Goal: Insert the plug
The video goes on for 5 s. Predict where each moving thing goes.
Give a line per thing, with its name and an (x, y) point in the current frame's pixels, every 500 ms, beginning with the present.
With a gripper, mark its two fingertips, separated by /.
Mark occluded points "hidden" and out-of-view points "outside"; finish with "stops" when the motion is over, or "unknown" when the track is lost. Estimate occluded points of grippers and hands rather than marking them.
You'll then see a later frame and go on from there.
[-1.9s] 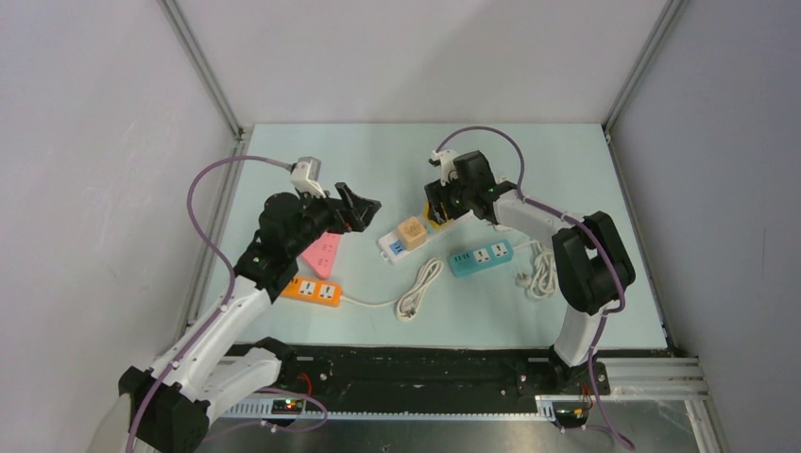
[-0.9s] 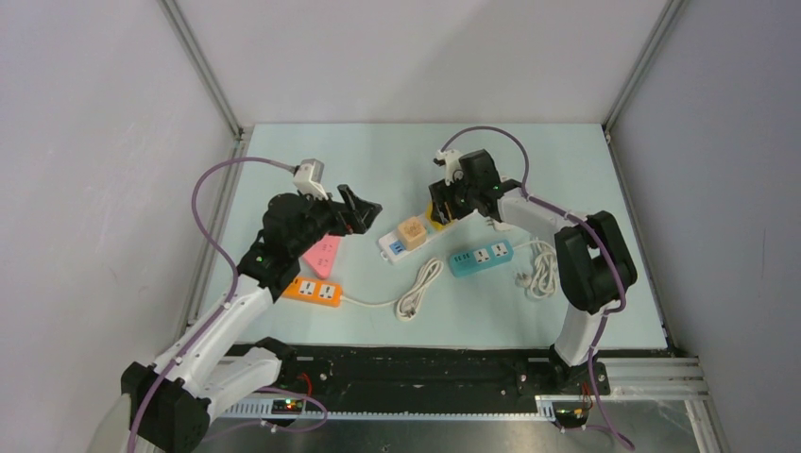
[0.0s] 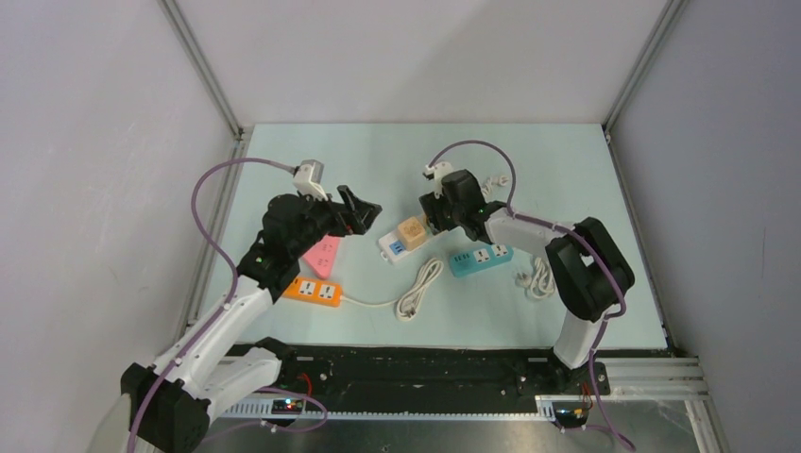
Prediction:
yellow cube plug adapter: (438, 216) (439, 218) (437, 217) (436, 217) (436, 218) (437, 219) (437, 217) (437, 216) (434, 212) (423, 193) (416, 181)
long white power strip: (432, 226) (432, 226) (431, 224) (429, 224) (429, 225) (430, 226) (431, 224) (431, 224) (428, 220) (417, 202) (409, 190)
beige cube plug adapter: (411, 233) (411, 233) (408, 230) (405, 228) (404, 228) (404, 228) (404, 228) (404, 228) (402, 224) (394, 206) (388, 195)
robot's left gripper: (351, 206)/(379, 206) (351, 206)/(379, 206) (351, 207)/(379, 206) (351, 207)/(379, 206) (351, 207)/(379, 206) (350, 206)/(378, 206) (365, 228)/(383, 228) (386, 248)/(387, 248) (387, 249)/(387, 249) (377, 239)/(377, 239) (376, 204)/(376, 204)
robot's right gripper: (430, 223)/(448, 213) (429, 223)/(447, 213) (427, 223)/(446, 214) (425, 220)/(445, 213) (423, 225)/(451, 218) (422, 203)/(453, 200) (457, 209)/(477, 215) (457, 226)/(463, 229) (460, 227)/(466, 229) (442, 210)/(448, 212) (434, 193)/(439, 195)

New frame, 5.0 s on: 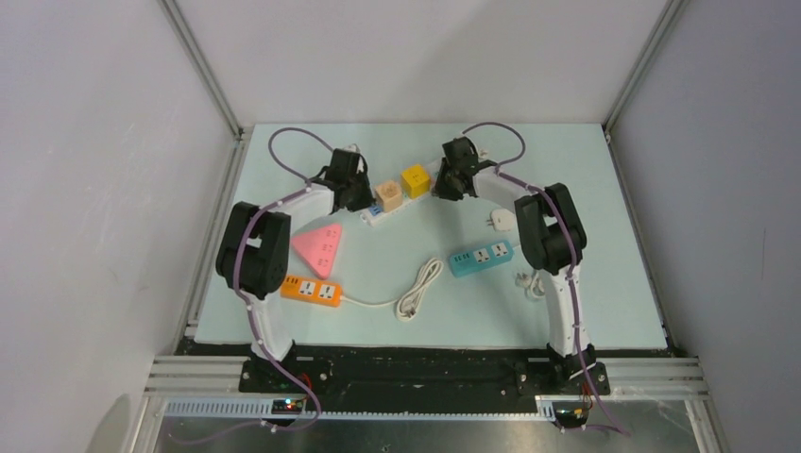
teal power strip: (481, 258) (481, 258) (481, 258) (481, 258) (481, 258) (488, 239) (481, 189) (448, 206) (444, 223) (449, 234) (452, 234)
robot's left gripper: (375, 203)/(375, 203) (306, 204)/(335, 193) (279, 230)/(308, 211) (277, 236)/(306, 217) stops
robot's right gripper: (435, 193)/(441, 195) (457, 189)/(484, 198) (471, 230)/(501, 251) (469, 241)/(494, 263) (472, 248)/(492, 266) (483, 235)/(496, 247) (475, 180)/(490, 190) (438, 206)/(454, 213) (434, 227)/(447, 237) (447, 231)/(457, 244) (439, 218)/(464, 238)

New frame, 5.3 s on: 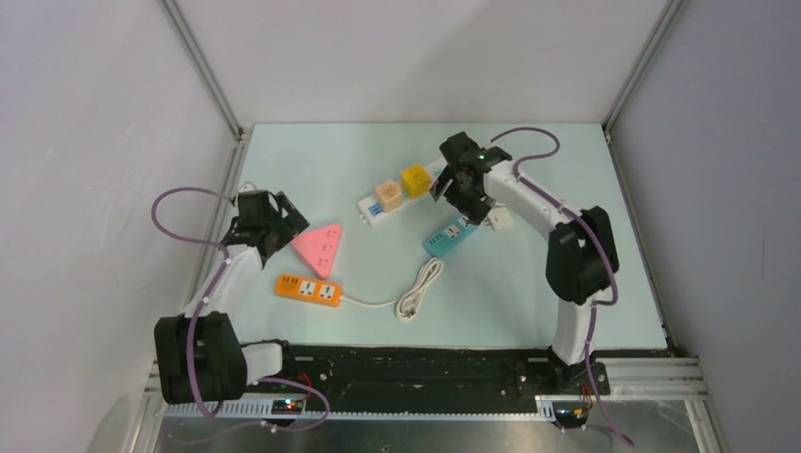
pink triangular socket adapter: (320, 248) (320, 248) (322, 247) (331, 244) (336, 239) (335, 216) (336, 193) (347, 186) (365, 184) (371, 182) (394, 192)
robot's left gripper: (277, 244)/(303, 223) (298, 259)/(316, 236) (301, 252)/(315, 229) (312, 245)/(322, 227) (320, 238)/(324, 228) (320, 219)/(323, 212) (316, 202)/(318, 195) (327, 187)/(326, 180) (347, 184)/(346, 177) (354, 184)/(353, 176) (357, 195)/(355, 177)
robot's right gripper: (440, 200)/(468, 220) (445, 193)/(472, 213) (443, 194)/(469, 213) (439, 188)/(463, 206) (433, 185)/(458, 203) (417, 186)/(441, 205) (386, 193)/(409, 212) (362, 185)/(379, 203) (368, 190)/(377, 202) (373, 179)/(378, 190) (380, 191)/(381, 198)

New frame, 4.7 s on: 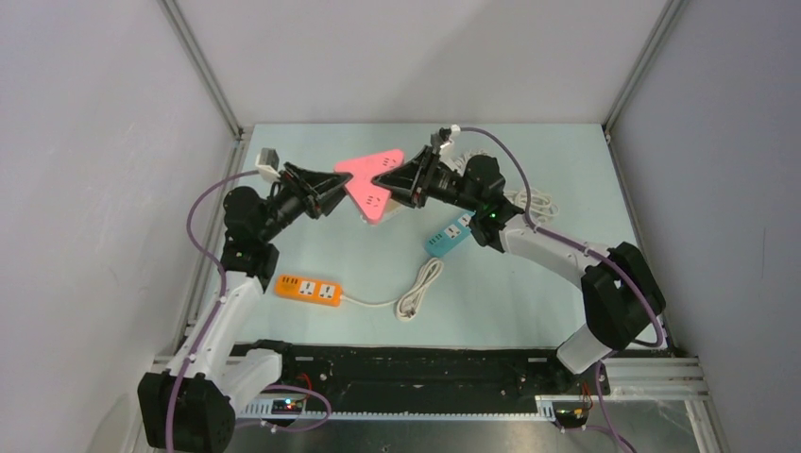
teal power strip: (452, 234) (452, 234) (452, 234) (452, 234) (452, 234) (451, 234) (449, 233) (447, 232) (447, 231) (448, 230) (427, 226)
pink triangular socket adapter: (370, 181) (416, 201) (467, 241) (474, 241) (474, 232) (472, 234) (470, 234) (466, 233) (466, 234) (466, 235) (444, 231)
robot's left gripper: (353, 183)/(352, 175) (353, 215)/(356, 198) (346, 247)/(363, 235) (353, 255)/(375, 246) (351, 251)/(375, 243) (352, 250)/(375, 242) (352, 248)/(375, 241) (357, 244)/(381, 237) (359, 244)/(383, 237) (376, 232)/(398, 228) (423, 205)/(444, 203)
robot's right gripper: (373, 180)/(374, 186) (418, 199)/(420, 206) (469, 235)/(470, 243) (478, 237)/(477, 245) (478, 227)/(477, 235) (473, 230)/(473, 237) (472, 230)/(472, 237) (468, 230)/(469, 237) (470, 231)/(471, 239) (468, 233)/(469, 240) (446, 230)/(448, 237)

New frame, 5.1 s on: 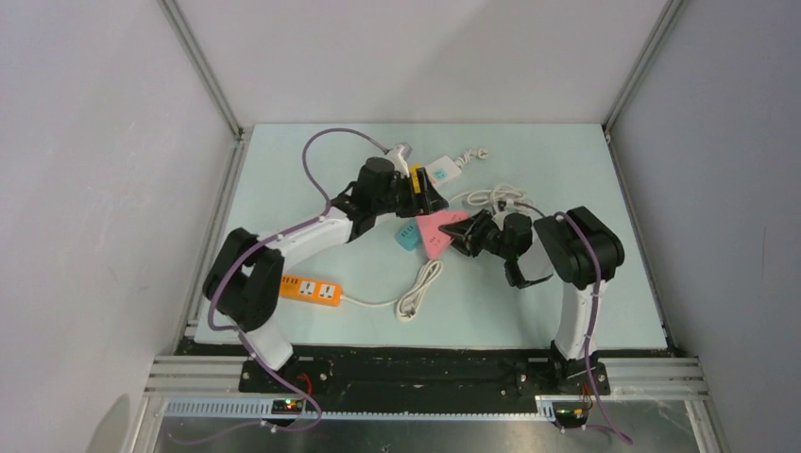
robot's left gripper: (428, 206)/(448, 204) (435, 210)/(441, 209) (428, 215)/(428, 215) (433, 219)/(433, 219) (434, 220)/(434, 220) (430, 209)/(433, 209) (433, 211)/(433, 211) (424, 207)/(426, 206) stops

